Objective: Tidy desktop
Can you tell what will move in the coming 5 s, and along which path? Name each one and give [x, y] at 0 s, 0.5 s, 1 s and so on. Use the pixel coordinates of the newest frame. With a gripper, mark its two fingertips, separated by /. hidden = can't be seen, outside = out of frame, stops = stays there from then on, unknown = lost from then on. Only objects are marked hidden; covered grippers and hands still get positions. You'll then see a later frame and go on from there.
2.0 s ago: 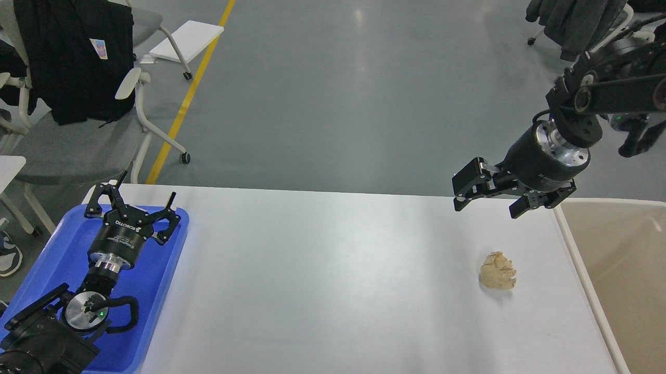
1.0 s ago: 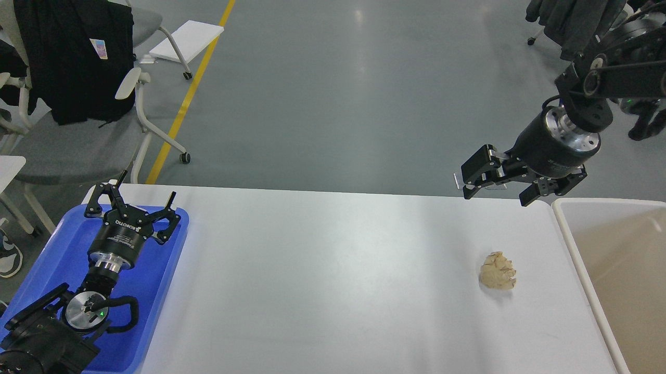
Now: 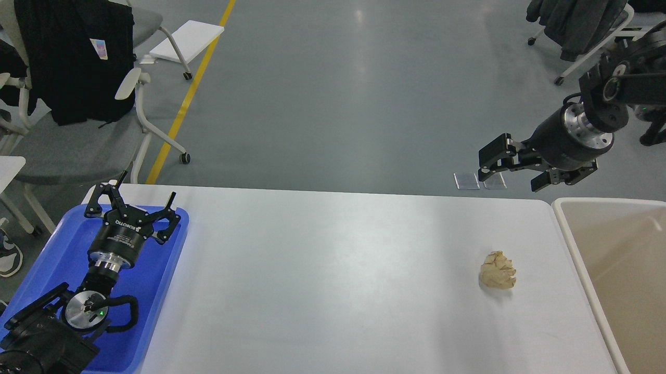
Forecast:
crumpled brown paper ball: [497, 271] [497, 271] [497, 271] [497, 271] [497, 271] [501, 262] [501, 246] [501, 231] [513, 181] [529, 169] [654, 161]
robot's right gripper: [474, 164]/[521, 175] [475, 192]/[517, 199] [473, 226]/[513, 231] [477, 247]/[516, 251] [477, 258]/[514, 264] [494, 266]/[498, 267] [488, 256]/[488, 256] [481, 220]/[481, 220] [487, 168]/[487, 168] [502, 154]/[502, 154] [642, 140]/[642, 140]

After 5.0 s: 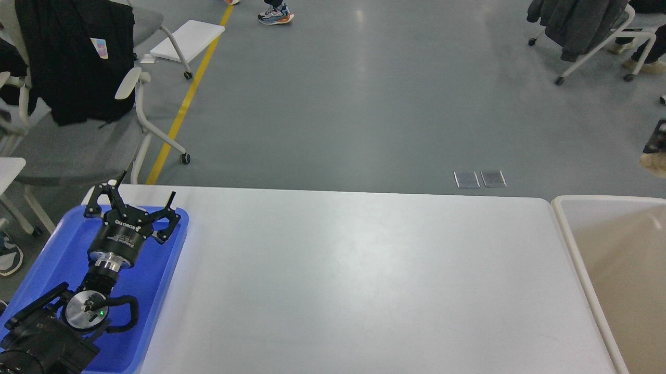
crumpled brown paper ball: [657, 161] hidden [665, 304] [638, 322] hidden hidden hidden hidden hidden hidden hidden
robot's right gripper: [646, 141]/[646, 141] outside outside [662, 276]/outside outside outside outside outside outside/[646, 100] [580, 154]/[539, 177] [577, 175]/[535, 196]

